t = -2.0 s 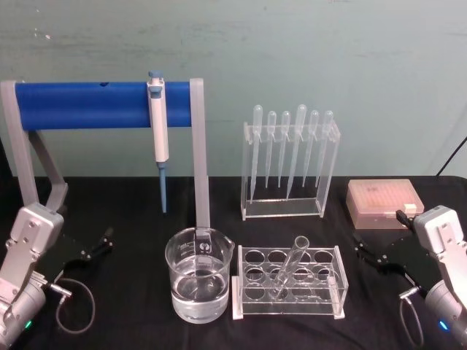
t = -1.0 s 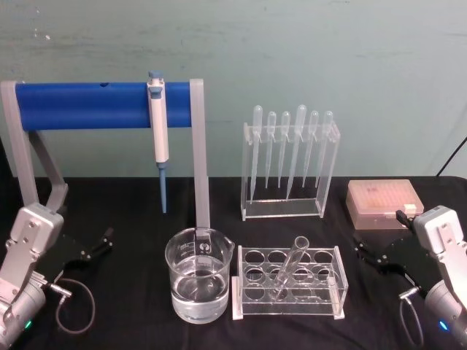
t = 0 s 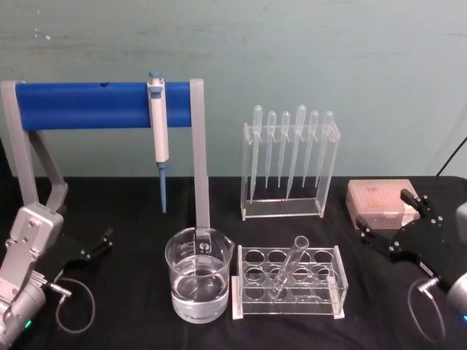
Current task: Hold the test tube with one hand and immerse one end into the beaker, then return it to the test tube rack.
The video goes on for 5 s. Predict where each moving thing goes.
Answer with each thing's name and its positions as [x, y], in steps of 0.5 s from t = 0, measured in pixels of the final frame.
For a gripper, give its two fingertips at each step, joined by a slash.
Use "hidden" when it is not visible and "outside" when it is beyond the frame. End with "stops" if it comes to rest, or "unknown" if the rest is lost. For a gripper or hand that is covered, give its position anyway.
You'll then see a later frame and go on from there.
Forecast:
glass test tube: [288, 268] [288, 268] [288, 268] [288, 268] [288, 268] [288, 268] [288, 268] [289, 265] [290, 249] [290, 227] [271, 217]
robot's right gripper: [360, 221]/[402, 195] [338, 291]/[366, 247] [303, 292]/[324, 242] [281, 277]/[302, 230] [276, 274]/[297, 230] [272, 275]/[293, 231] [275, 267]/[290, 236] [282, 257]/[287, 246] [280, 240]/[286, 230] [282, 213]/[287, 203] [266, 181]/[272, 171]

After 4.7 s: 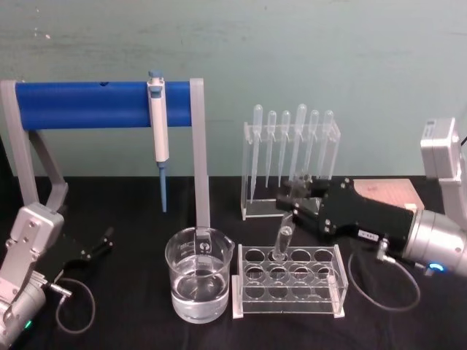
glass test tube: [290, 217] [257, 216] [224, 216] [204, 223] [202, 243] [203, 248] stops
robot's right gripper: [280, 202]/[285, 191] [247, 171]/[253, 161] [193, 177]/[198, 166] [191, 211]/[196, 201] [188, 235]/[192, 224] [190, 240]/[194, 229] stops

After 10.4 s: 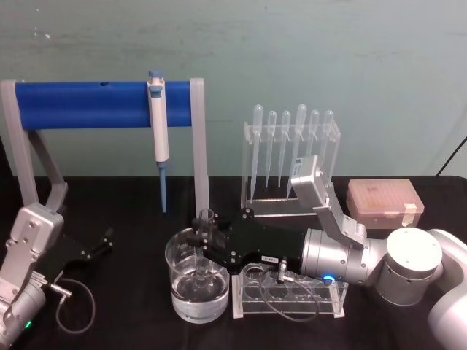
glass test tube: [204, 249] [204, 249] [204, 249] [202, 244] [200, 236] [203, 222] [212, 207] [233, 203] [259, 218] [285, 233] [293, 236]
robot's right gripper: [191, 238]/[195, 227] [191, 238]/[195, 227] [191, 238]/[195, 227] [189, 237]/[194, 227] [186, 225]/[190, 214] [189, 212]/[193, 200] [197, 193]/[201, 182] [221, 184]/[225, 172] [263, 206]/[268, 194] [276, 221]/[282, 209] [282, 224]/[288, 212]

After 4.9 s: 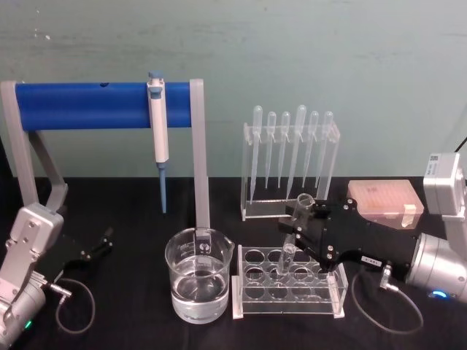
glass test tube: [293, 235] [294, 238] [291, 246] [287, 258] [287, 264] stops
robot's right gripper: [282, 222]/[288, 211] [284, 226]/[289, 215] [282, 235]/[287, 224] [278, 247]/[283, 236] [278, 255]/[283, 244] [277, 257]/[282, 246] [271, 266]/[286, 235] [271, 260]/[295, 213] [307, 219]/[346, 174] [355, 217]/[404, 203] [338, 233]/[384, 221]

